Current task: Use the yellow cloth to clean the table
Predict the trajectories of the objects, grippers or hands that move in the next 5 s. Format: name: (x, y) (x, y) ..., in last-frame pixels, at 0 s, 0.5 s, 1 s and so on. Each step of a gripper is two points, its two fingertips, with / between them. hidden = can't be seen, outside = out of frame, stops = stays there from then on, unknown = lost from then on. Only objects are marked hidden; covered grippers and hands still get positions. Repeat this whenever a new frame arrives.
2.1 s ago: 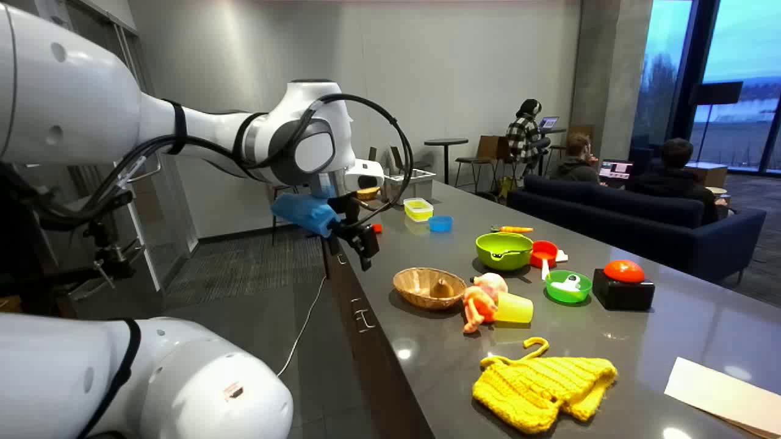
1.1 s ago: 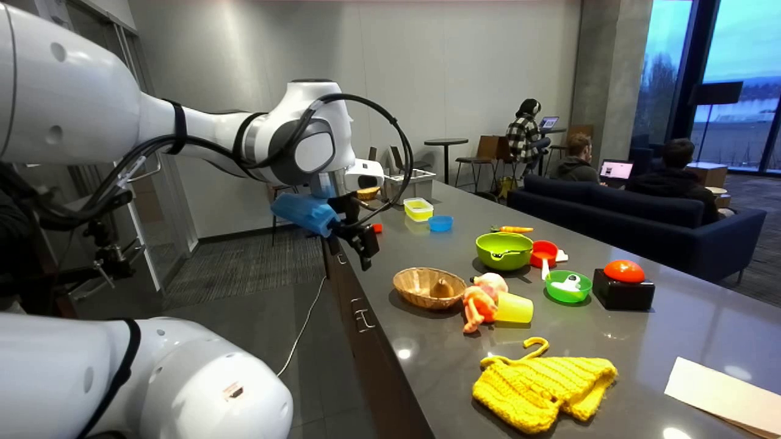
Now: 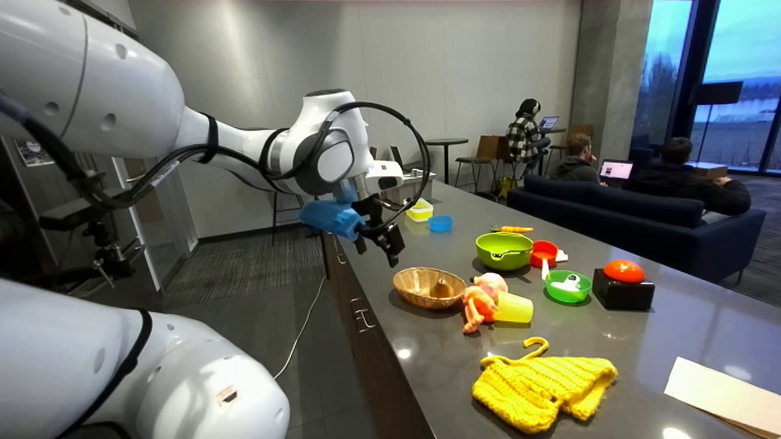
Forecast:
gripper: (392, 265)/(363, 253) (436, 275)/(406, 266) (452, 287)/(422, 276) (478, 309)/(448, 291) (482, 326)/(453, 305) (487, 342)/(459, 319) (497, 354)/(469, 329) (499, 356)/(471, 331) (516, 360)/(486, 336) (522, 377)/(492, 352) (523, 395)/(502, 375)

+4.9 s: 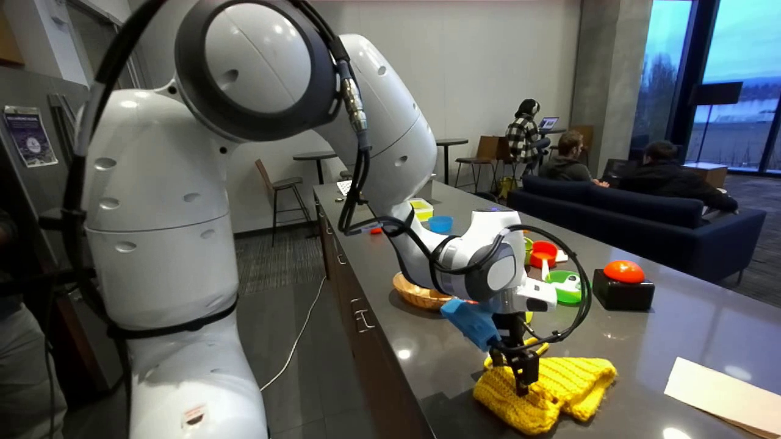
yellow knitted cloth: (543, 389) (566, 398) (590, 406) (623, 420) (669, 433) (696, 438) (707, 438) (694, 431) (639, 399) (583, 366) (568, 356)
gripper: (523, 393)/(500, 371) (528, 392)/(524, 387) (556, 403)/(556, 403) (588, 426)/(588, 425) outside outside outside outside (606, 407)/(605, 407) (542, 355)/(542, 355) (526, 345)/(526, 345)

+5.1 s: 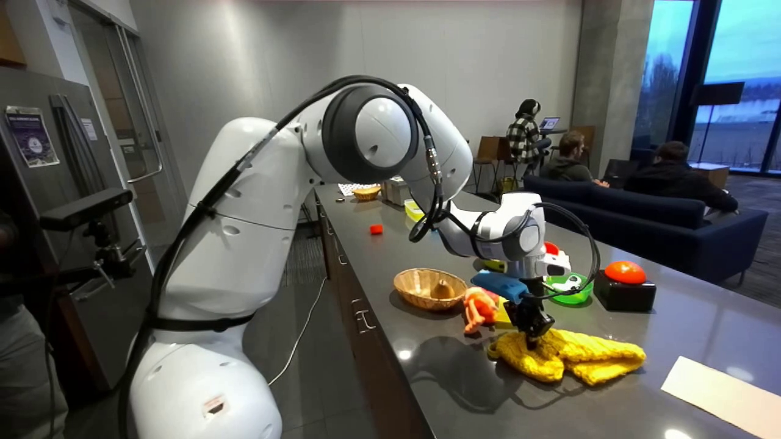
yellow knitted cloth: (566, 355) (598, 378) (622, 406) (646, 430) (672, 438) (679, 438) (644, 437) (572, 401) (508, 360) (519, 374) (556, 407)
gripper: (530, 348)/(529, 347) (568, 380)/(568, 380) (600, 415)/(600, 414) outside outside outside outside (528, 392)/(528, 392) (465, 349)/(465, 349) (473, 354)/(473, 353) (536, 406)/(536, 406)

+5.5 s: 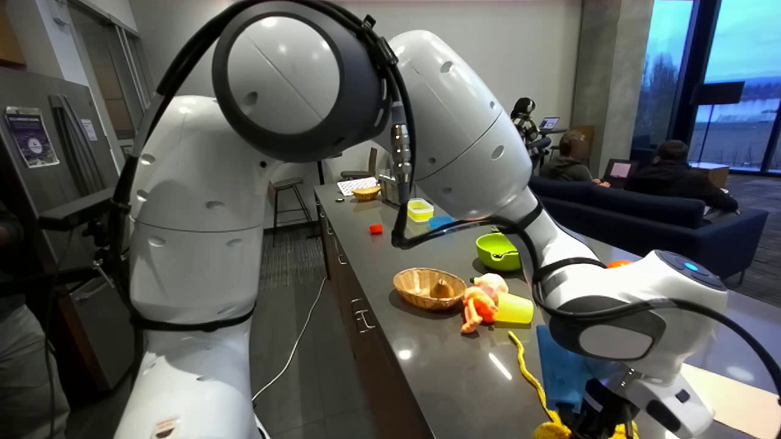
yellow knitted cloth: (591, 438) (624, 438) (621, 436) (582, 423) (523, 386) (479, 358) (496, 369) (515, 383) (545, 405) (575, 427) (601, 438)
gripper: outside outside outside (536, 426)/(536, 426) (476, 373)/(475, 373) (440, 349)/(440, 349) (446, 353)/(446, 353) (497, 395)/(497, 394) (524, 427)/(524, 426) outside outside

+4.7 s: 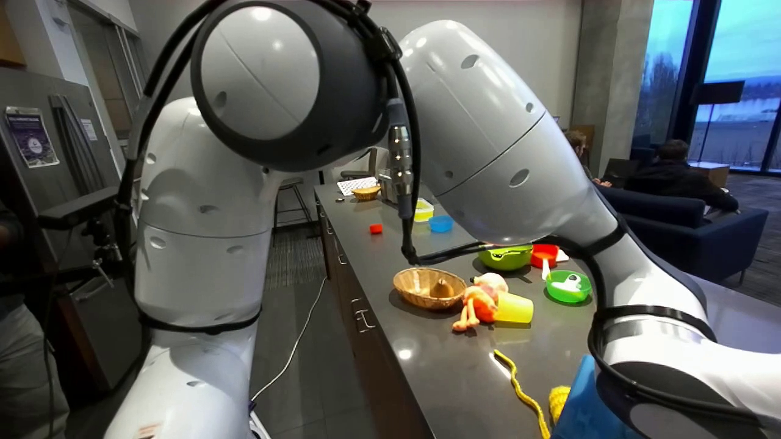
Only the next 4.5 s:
yellow knitted cloth: (589, 438) (614, 438) (588, 438) hidden hidden hidden (598, 438) stops
gripper: outside outside outside outside outside outside outside outside outside outside/(631, 410)

